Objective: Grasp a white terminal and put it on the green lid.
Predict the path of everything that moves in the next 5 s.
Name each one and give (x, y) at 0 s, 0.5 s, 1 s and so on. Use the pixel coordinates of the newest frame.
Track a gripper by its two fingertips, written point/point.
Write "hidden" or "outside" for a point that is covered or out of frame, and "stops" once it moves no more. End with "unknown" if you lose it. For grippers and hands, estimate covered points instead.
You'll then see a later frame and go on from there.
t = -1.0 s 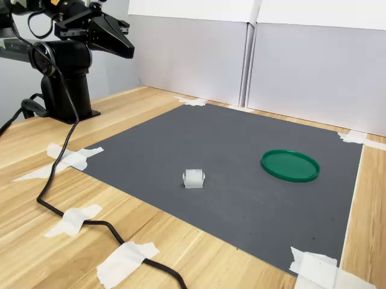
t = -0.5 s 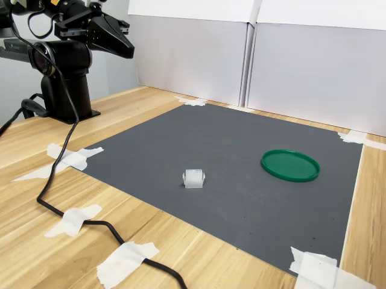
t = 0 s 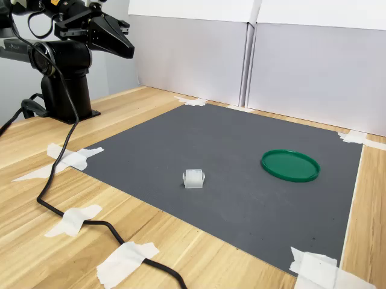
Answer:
white plastic terminal: (194, 179) (194, 179) (194, 179) (194, 179) (194, 179) (194, 179) (194, 179) (194, 179) (194, 179) (193, 156) hidden
black robot gripper: (131, 54)/(133, 52) (131, 54)/(133, 52) (128, 31)/(130, 30) (125, 6)/(127, 5) (126, 23)/(134, 22) (133, 52)/(154, 50) (168, 131)/(185, 114) (183, 193)/(192, 171) (190, 194)/(195, 181) (189, 165)/(194, 155) (267, 129)/(267, 122)

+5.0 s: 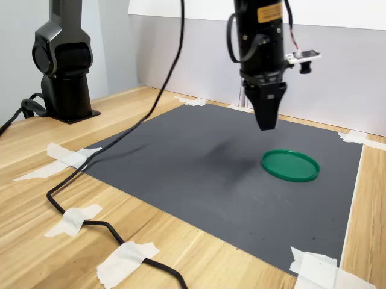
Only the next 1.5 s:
black robot gripper: (267, 129)/(267, 122) (291, 163)/(289, 154) (292, 159)/(289, 144) (238, 61)/(235, 55)

